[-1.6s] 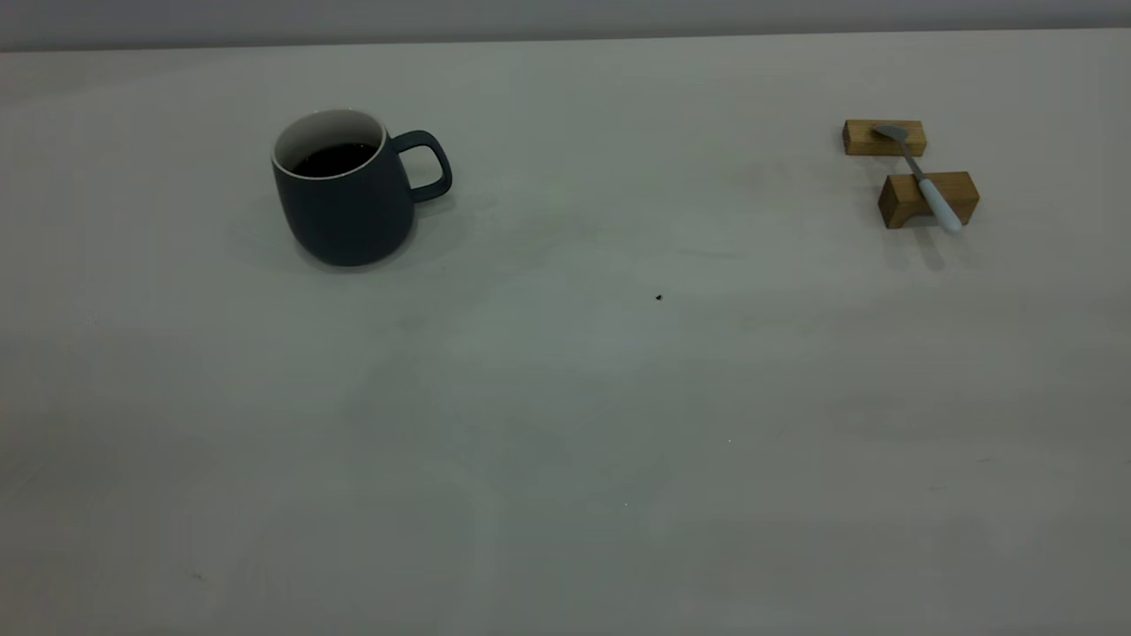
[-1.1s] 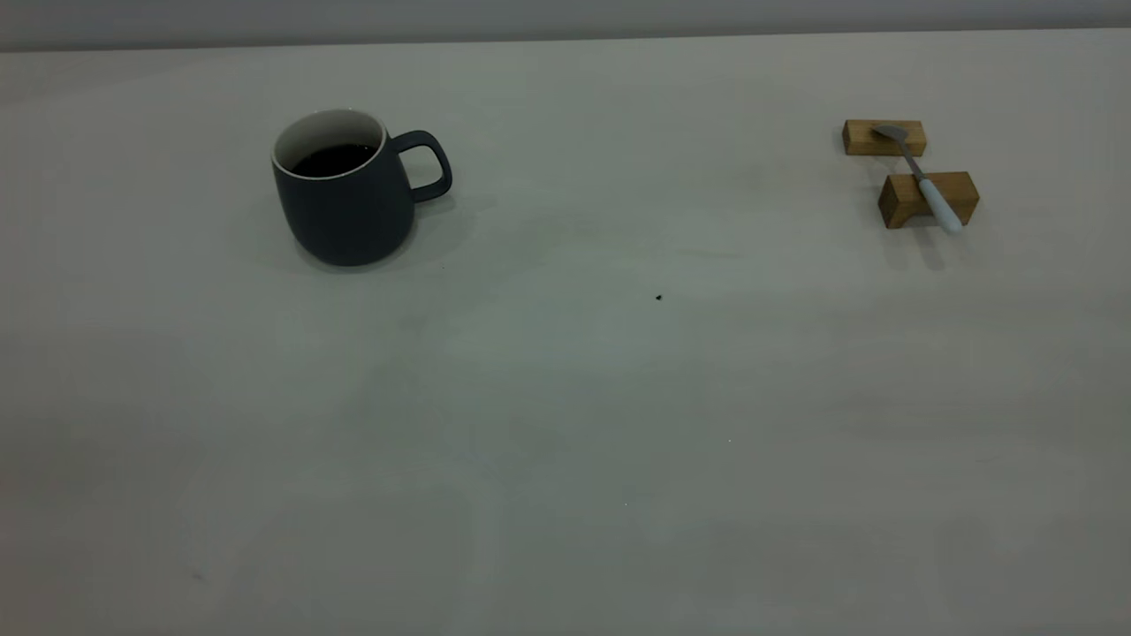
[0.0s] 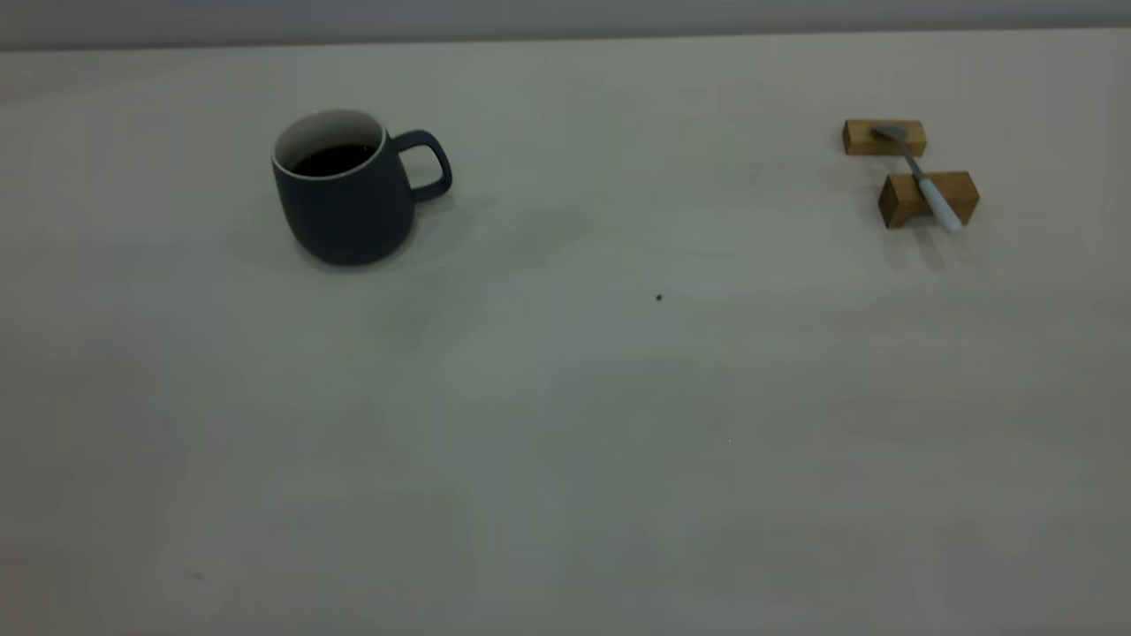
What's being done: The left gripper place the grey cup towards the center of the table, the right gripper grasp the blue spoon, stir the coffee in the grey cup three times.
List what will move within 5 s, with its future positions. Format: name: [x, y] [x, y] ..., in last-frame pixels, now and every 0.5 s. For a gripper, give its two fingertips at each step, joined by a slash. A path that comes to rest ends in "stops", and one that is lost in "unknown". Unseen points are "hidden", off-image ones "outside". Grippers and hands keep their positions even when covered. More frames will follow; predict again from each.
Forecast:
dark grey cup of coffee: [353, 187] [353, 187] [353, 187] [373, 190] [406, 194] [443, 198] [552, 201] [657, 203] stops
robot's left gripper: outside outside outside/[26, 113] [160, 78]/[172, 130] [255, 120]/[240, 179] [354, 127]/[336, 187] [488, 132]/[481, 193] [570, 126]/[565, 189] [553, 128]/[551, 189] outside/[393, 30] outside

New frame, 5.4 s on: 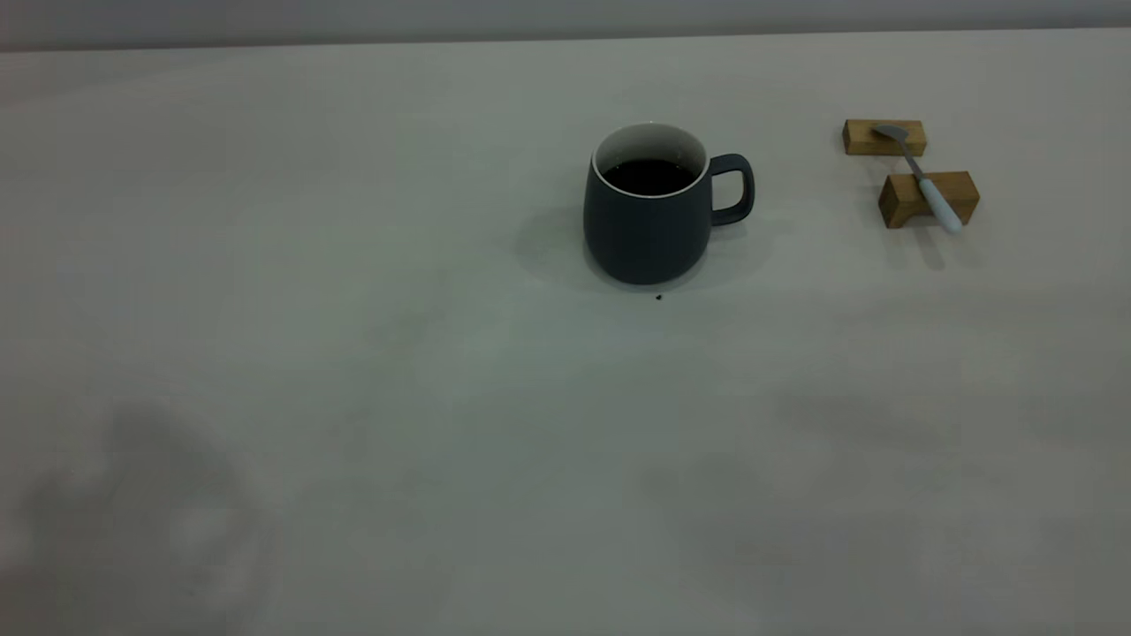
robot's right gripper: outside outside outside outside outside outside outside [1104, 88]/outside [968, 147]/[1044, 152] [909, 195]/[975, 187] [900, 211]/[965, 203]

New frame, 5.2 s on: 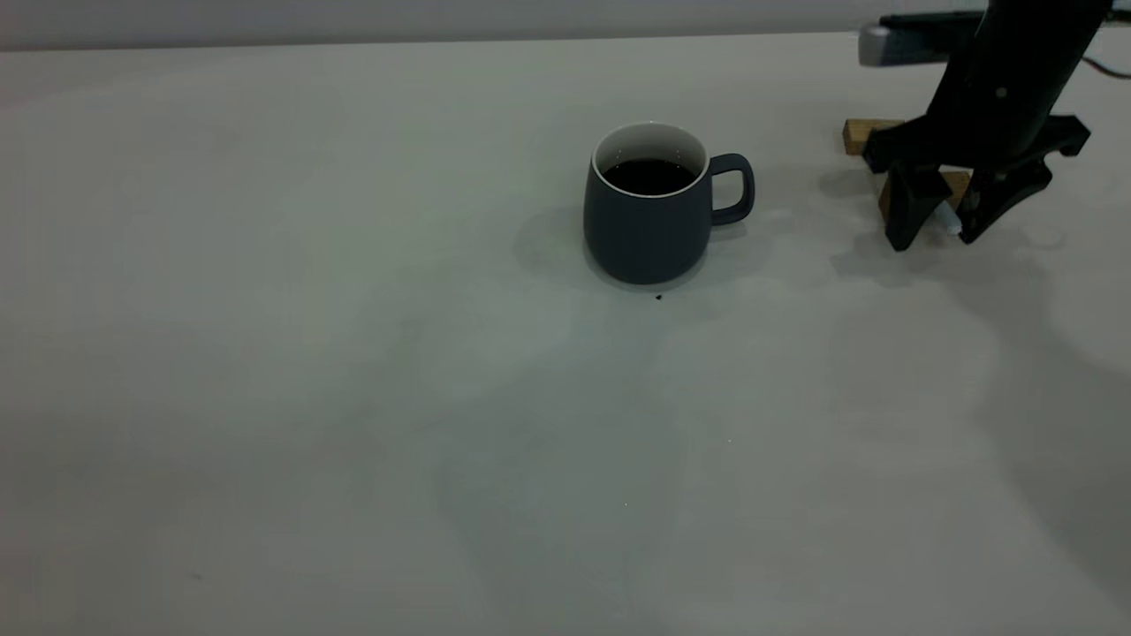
spoon with light blue handle: [921, 178] [921, 178] [930, 167] [752, 73] hidden [634, 44] [644, 119] [634, 140] [643, 125] [673, 158] [673, 171]
robot's right gripper: [899, 237]/[962, 229] [897, 236]/[952, 229] [933, 232]/[947, 230] [741, 125]/[755, 134] outside/[607, 6] outside [610, 72]/[610, 83] [594, 78]/[594, 89] [611, 55]/[610, 66] [664, 100]/[667, 112] [587, 79]/[588, 91]

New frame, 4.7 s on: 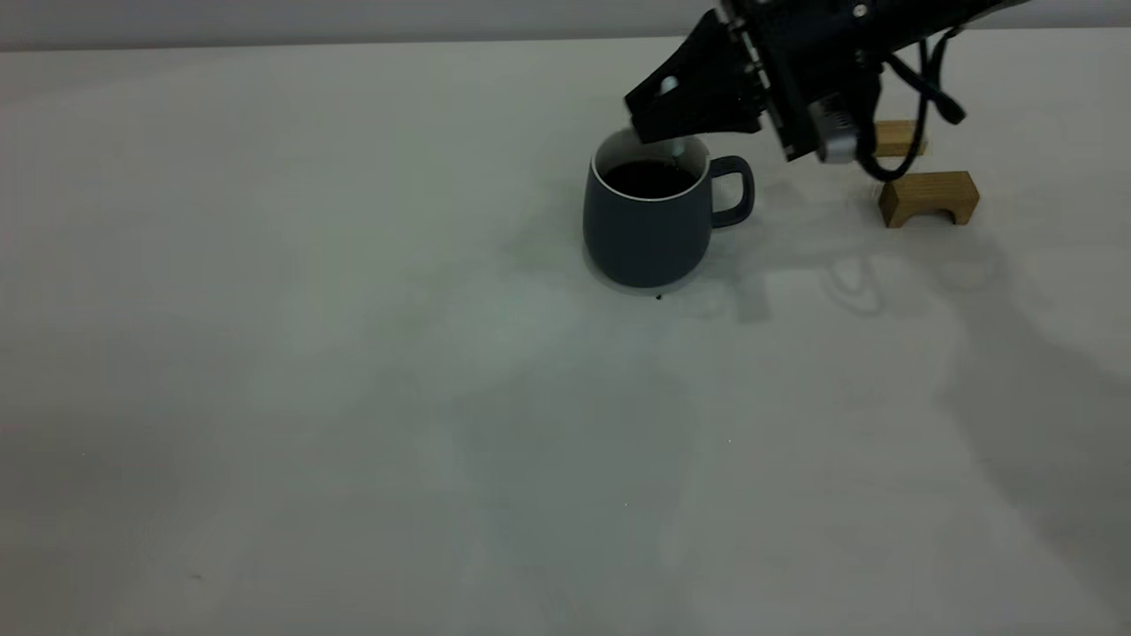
spoon with light blue handle: [675, 171] [672, 171] [669, 170] [647, 177] [618, 135] [663, 144] [673, 166] [667, 193] [651, 207] stops
robot's right gripper: [643, 112]/[647, 125] [588, 62]/[587, 73] [676, 94]/[679, 107] [636, 122]/[640, 135] [590, 53]/[591, 64] [649, 82]/[651, 93] [677, 111]/[681, 122] [676, 95]/[704, 156] outside/[765, 56] outside outside

